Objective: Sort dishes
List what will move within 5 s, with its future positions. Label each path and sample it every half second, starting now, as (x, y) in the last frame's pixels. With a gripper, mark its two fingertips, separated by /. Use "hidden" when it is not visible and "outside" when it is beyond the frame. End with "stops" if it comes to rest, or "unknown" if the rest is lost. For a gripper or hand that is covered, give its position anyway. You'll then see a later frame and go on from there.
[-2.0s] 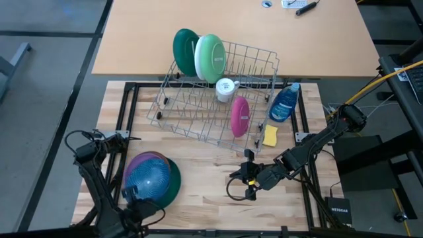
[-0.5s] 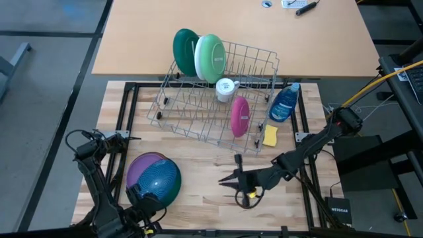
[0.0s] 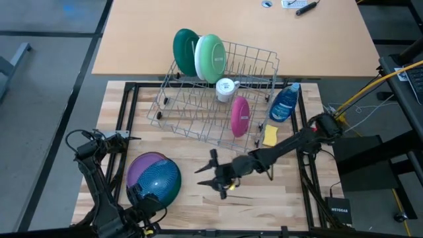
blue plate with white underside: (157, 182) (158, 182) (159, 183) (159, 184) (159, 184) (159, 183) (160, 183) (161, 182) (163, 180) (165, 146) (164, 100)
purple plate: (148, 175) (149, 175) (150, 173) (152, 172) (151, 171) (151, 171) (151, 171) (153, 171) stops
robot's left gripper: (158, 202)/(158, 202) (158, 203)/(158, 203) (159, 202)/(159, 202) (159, 201)/(159, 203) (155, 196)/(157, 203) (156, 193)/(156, 195) (157, 192)/(158, 194) (159, 192)/(160, 193) (159, 187)/(159, 189) (160, 155)/(161, 156) (158, 107)/(159, 108)
robot's right gripper: (197, 184)/(195, 174) (178, 189)/(174, 180) (173, 186)/(170, 181) (175, 188)/(174, 187) (174, 193)/(174, 192) (172, 193)/(171, 191) (172, 190)/(169, 182) (176, 186)/(173, 178) (190, 178)/(188, 171) (229, 155)/(230, 147) (249, 141)/(254, 132)

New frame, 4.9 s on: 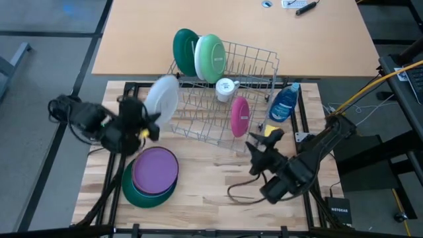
blue plate with white underside: (162, 101) (175, 92) (177, 90) (177, 90) (176, 90) (175, 93) (179, 97) stops
robot's left gripper: (159, 112)/(160, 113) (170, 97)/(170, 97) (176, 94)/(177, 95) (176, 101)/(177, 101) (177, 94)/(178, 94) (173, 96)/(174, 96) (178, 100)/(180, 100) (175, 97)/(178, 99) (164, 96)/(170, 100) (155, 129)/(158, 133) (154, 166)/(156, 173)
robot's right gripper: (247, 142)/(251, 134) (261, 134)/(266, 126) (263, 136)/(268, 128) (262, 137)/(267, 129) (262, 137)/(267, 129) (261, 138)/(266, 130) (260, 141)/(265, 133) (253, 159)/(253, 150) (243, 156)/(241, 147) (240, 163)/(237, 155) (239, 165)/(237, 157)

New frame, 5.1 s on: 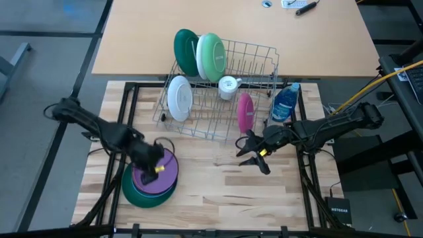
robot's left gripper: (153, 170)/(156, 177) (154, 191)/(155, 200) (151, 188)/(152, 197) (150, 188)/(150, 198) (148, 186)/(147, 195) (147, 184)/(146, 193) (147, 180)/(146, 189) (146, 178)/(145, 185) (149, 184)/(149, 185) (155, 189)/(155, 189) (165, 192)/(165, 192)
robot's right gripper: (239, 165)/(237, 157) (239, 164)/(237, 156) (239, 164)/(237, 156) (239, 164)/(237, 156) (239, 164)/(237, 156) (239, 164)/(237, 156) (239, 164)/(237, 156) (239, 164)/(237, 156) (239, 164)/(237, 156) (239, 163)/(236, 155) (230, 162)/(228, 154)

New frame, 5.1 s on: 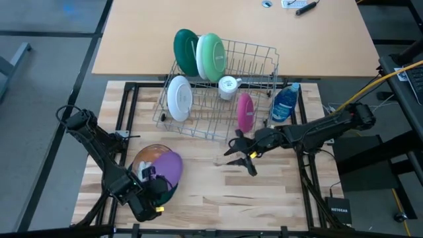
purple plate: (165, 173) (178, 167) (196, 148) (220, 109) (223, 100) (225, 100) (229, 104) (231, 108) (230, 109) (230, 111) (235, 110)
robot's left gripper: (166, 193)/(166, 193) (176, 188)/(176, 188) (199, 175)/(199, 175) (221, 127)/(221, 127) (226, 108)/(226, 108) (221, 107)/(221, 107) (227, 112)/(227, 112) (228, 113)/(228, 113) (228, 115)/(228, 115) (228, 118)/(228, 118) (232, 119)/(232, 119)
robot's right gripper: (227, 164)/(224, 156) (224, 165)/(221, 156) (242, 147)/(241, 138) (258, 139)/(257, 130) stops

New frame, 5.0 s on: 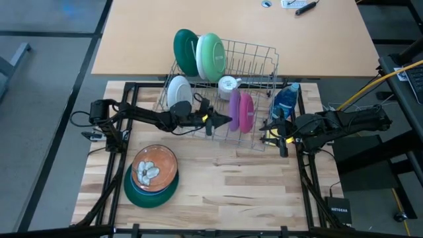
robot's left gripper: (232, 119)/(232, 119) (232, 113)/(232, 113) (229, 111)/(229, 112) (227, 112)/(229, 113) (225, 104)/(228, 106) (226, 104)/(228, 106) (226, 109)/(229, 113) (220, 107)/(224, 113) (205, 113)/(207, 120) (174, 158)/(174, 167) (162, 174)/(165, 183)
robot's right gripper: (260, 139)/(260, 130) (260, 139)/(260, 130) (260, 139)/(260, 130) (260, 139)/(260, 130) (260, 140)/(260, 131) (260, 140)/(260, 131) (260, 140)/(260, 131) (260, 140)/(260, 131) (261, 141)/(260, 133) (257, 145)/(256, 137) (234, 156)/(233, 147)

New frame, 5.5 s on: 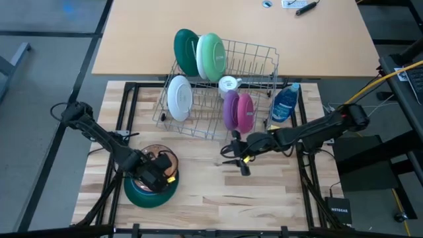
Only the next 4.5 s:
robot's left gripper: (166, 171)/(171, 180) (171, 174)/(178, 180) (173, 173)/(179, 180) (170, 162)/(176, 170) (146, 141)/(153, 148) (142, 145)/(147, 152) (144, 147)/(149, 154) (147, 153)/(147, 153) (149, 154)/(149, 154) (156, 156)/(156, 156)
robot's right gripper: (222, 163)/(221, 154) (222, 164)/(220, 155) (222, 164)/(220, 155) (222, 164)/(220, 155) (222, 164)/(220, 155) (223, 167)/(221, 158) (223, 167)/(221, 158) (223, 167)/(221, 158) (222, 167)/(220, 159) (213, 176)/(210, 168)

